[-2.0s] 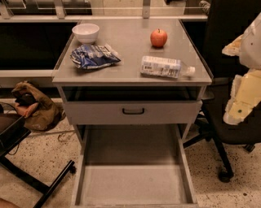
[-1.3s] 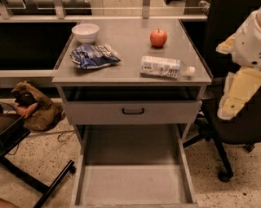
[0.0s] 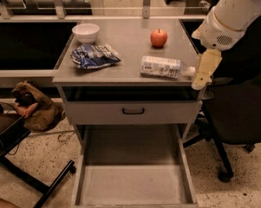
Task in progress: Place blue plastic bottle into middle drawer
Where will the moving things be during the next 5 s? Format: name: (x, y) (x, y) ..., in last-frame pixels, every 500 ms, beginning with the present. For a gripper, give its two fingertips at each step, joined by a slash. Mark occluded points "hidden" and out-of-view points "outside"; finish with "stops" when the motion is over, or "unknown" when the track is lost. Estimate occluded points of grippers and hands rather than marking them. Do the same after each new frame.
clear plastic bottle with blue and white label: (166, 68) (166, 68) (166, 68) (166, 68) (166, 68) (166, 68) (166, 68) (166, 67) (165, 66) (168, 68) (173, 74)
robot gripper with yellow fingers: (196, 87)/(192, 36) (190, 82)/(188, 33) (184, 78)/(183, 33) (180, 79)/(179, 38) (176, 80)/(175, 40) (171, 81)/(170, 45) (166, 81)/(164, 52) (164, 77)/(163, 57) (164, 74)/(164, 58) (167, 78)/(167, 60) (171, 84)/(172, 65)

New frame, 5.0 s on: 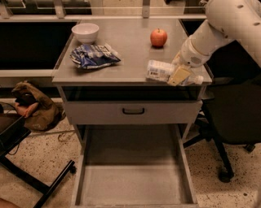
clear plastic bottle with blue and white label: (173, 74) (175, 77) (182, 81) (184, 90) (183, 95) (181, 102) (175, 116) (169, 123) (167, 127) (164, 144) (162, 153)
robot gripper with yellow fingers: (171, 84)/(172, 65) (172, 88)/(173, 69) (179, 92)/(179, 72) (181, 102)/(183, 80) (180, 108)/(183, 86) (179, 114)/(181, 92) (173, 128)/(175, 107) (167, 134)/(169, 113) (165, 137)/(167, 118) (162, 153)/(164, 135) (160, 162)/(163, 144)

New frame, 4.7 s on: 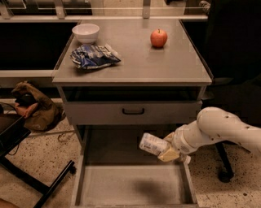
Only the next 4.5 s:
clear plastic bottle with blue and white label: (163, 149) (162, 155) (160, 161) (156, 166) (147, 167) (142, 169) (139, 174) stops
robot gripper with yellow fingers: (161, 159)/(164, 140) (160, 164)/(162, 146) (159, 171)/(161, 152) (154, 176)/(156, 158) (146, 176)/(147, 159) (140, 179)/(141, 161) (137, 184)/(138, 166) stops

